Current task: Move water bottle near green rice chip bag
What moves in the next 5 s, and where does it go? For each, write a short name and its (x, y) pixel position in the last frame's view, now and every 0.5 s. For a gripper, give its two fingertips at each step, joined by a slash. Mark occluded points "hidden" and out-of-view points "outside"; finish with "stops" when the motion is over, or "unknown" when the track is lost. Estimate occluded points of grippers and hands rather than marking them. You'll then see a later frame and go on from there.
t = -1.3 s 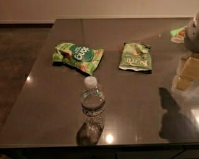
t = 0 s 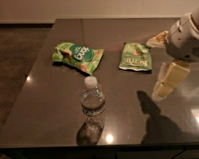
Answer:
clear plastic water bottle: (93, 104) (93, 104) (93, 104) (93, 104) (93, 104) (93, 103) (93, 99) (90, 82) (83, 70) (72, 60) (67, 57)
robot gripper: (147, 44)/(155, 99) (127, 50)/(137, 107) (112, 56)/(124, 116) (100, 63)/(114, 126) (92, 70)/(105, 136) (88, 82)/(93, 120) (87, 83)/(89, 109) (85, 67)/(86, 90) (78, 56)/(78, 76) (67, 47)/(66, 66) (61, 46)/(60, 63)

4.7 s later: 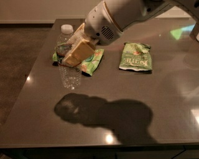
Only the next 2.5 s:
clear plastic water bottle: (69, 57) (66, 57) (62, 57) (65, 59) (68, 59) (71, 58)
robot gripper: (63, 44)/(63, 63) (60, 46)/(59, 63) (57, 48)/(56, 62) (60, 49)/(59, 63) (63, 48)/(63, 63) (66, 48)/(65, 61)

